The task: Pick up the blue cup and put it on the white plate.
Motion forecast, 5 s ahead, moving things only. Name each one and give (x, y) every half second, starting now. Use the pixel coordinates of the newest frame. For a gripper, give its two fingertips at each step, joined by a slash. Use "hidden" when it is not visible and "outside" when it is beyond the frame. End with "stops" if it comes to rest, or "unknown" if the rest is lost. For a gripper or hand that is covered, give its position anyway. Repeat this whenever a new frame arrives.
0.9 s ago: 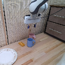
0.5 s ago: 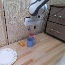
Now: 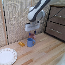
blue cup: (30, 43) (30, 43) (30, 43) (30, 43) (30, 43) (30, 44) (28, 40) (25, 35) (17, 37) (10, 42) (6, 48)
gripper: (35, 33)/(30, 34) (35, 36)/(30, 38) (35, 40)/(31, 42) (35, 41)/(31, 43) (34, 41)/(31, 43) (32, 43)/(32, 43) (31, 38)/(31, 38) (28, 32)/(27, 32) (21, 34)/(20, 34) (12, 39)/(12, 39) (6, 48)/(6, 49)

